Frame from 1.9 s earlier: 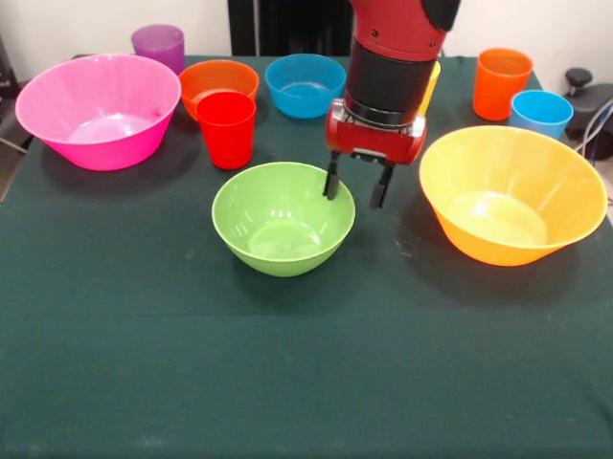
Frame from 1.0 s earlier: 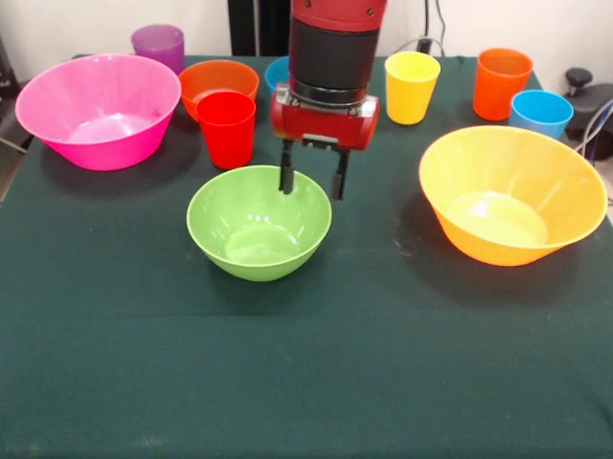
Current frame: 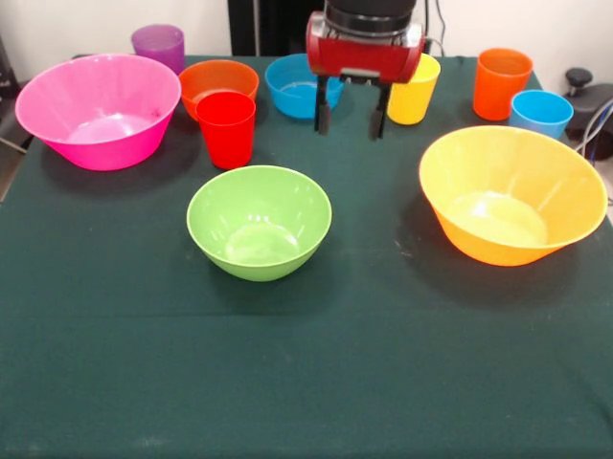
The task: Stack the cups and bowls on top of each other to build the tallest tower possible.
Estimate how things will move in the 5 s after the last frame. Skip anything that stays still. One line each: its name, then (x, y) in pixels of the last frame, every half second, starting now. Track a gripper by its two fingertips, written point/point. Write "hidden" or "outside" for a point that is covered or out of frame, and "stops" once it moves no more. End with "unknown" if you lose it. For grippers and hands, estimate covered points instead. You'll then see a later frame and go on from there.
gripper: (371, 140)/(331, 135) (375, 95)/(334, 90) (352, 70)/(308, 64) (339, 73)/(296, 67) (344, 73)/(300, 68) (345, 56)/(301, 51) (351, 50)/(306, 45) (341, 53)/(296, 49) (312, 58)/(268, 53) (281, 70)/(238, 65) (280, 85)/(238, 80)

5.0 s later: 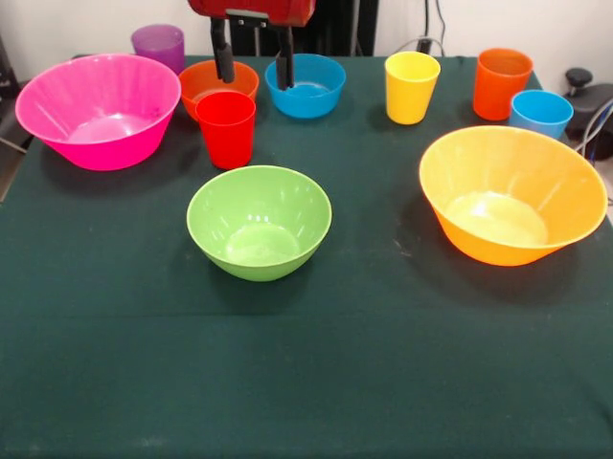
gripper: (280, 86)/(238, 80) (281, 90)/(239, 85) (276, 112)/(236, 106) (276, 124)/(237, 119) (276, 125)/(237, 119) (271, 119)/(232, 113) (260, 74)/(217, 67) (253, 49)/(208, 41) (262, 41)/(218, 34) (272, 49)/(229, 43) (273, 59)/(231, 53)

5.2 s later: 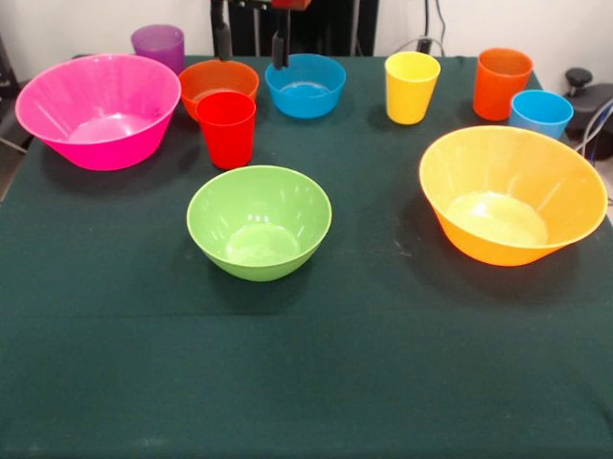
gripper: (276, 64)/(234, 58) (285, 86)/(245, 81) (290, 103)/(251, 99) (295, 118)/(257, 114) (296, 124)/(258, 120) (291, 118)/(253, 114) (280, 87)/(237, 82) (276, 71)/(232, 65) (291, 70)/(250, 64) (303, 67)/(263, 63) (299, 67)/(259, 63)

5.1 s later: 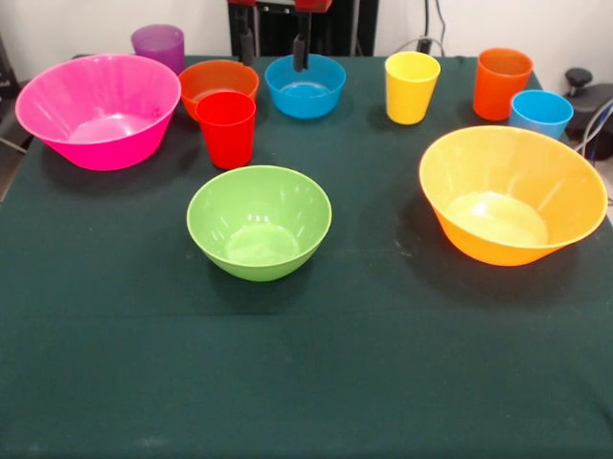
gripper: (298, 67)/(259, 63) (287, 67)/(247, 62) (273, 70)/(235, 65) (285, 85)/(248, 81) (303, 109)/(266, 106) (308, 118)/(272, 115) (310, 119)/(274, 117) (316, 122)/(281, 119) (311, 94)/(273, 91) (304, 68)/(264, 64) (305, 71)/(265, 68)

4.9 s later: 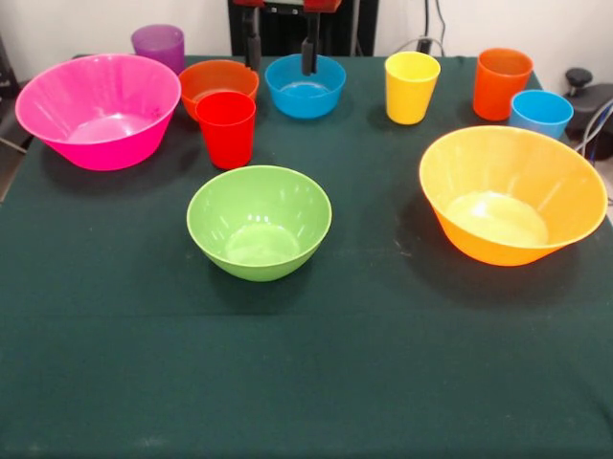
gripper: (306, 71)/(265, 67) (293, 71)/(253, 67) (254, 71)/(215, 66) (266, 94)/(229, 90) (274, 119)/(238, 116) (280, 137)/(246, 134) (283, 137)/(248, 134) (271, 107)/(234, 103) (266, 94)/(228, 90) (279, 82)/(242, 79) (289, 72)/(253, 69)

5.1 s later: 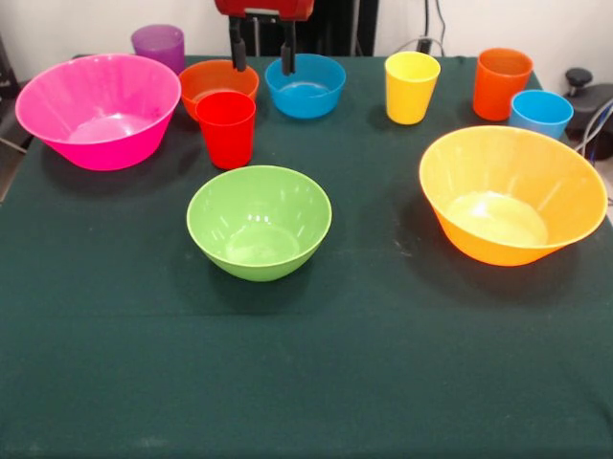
gripper: (289, 71)/(253, 69) (289, 74)/(254, 71) (275, 77)/(240, 74) (274, 87)/(240, 85) (285, 106)/(253, 105) (297, 118)/(266, 118) (299, 119)/(268, 119) (295, 116)/(264, 116) (280, 97)/(248, 96) (276, 78)/(244, 76) (288, 81)/(255, 79)

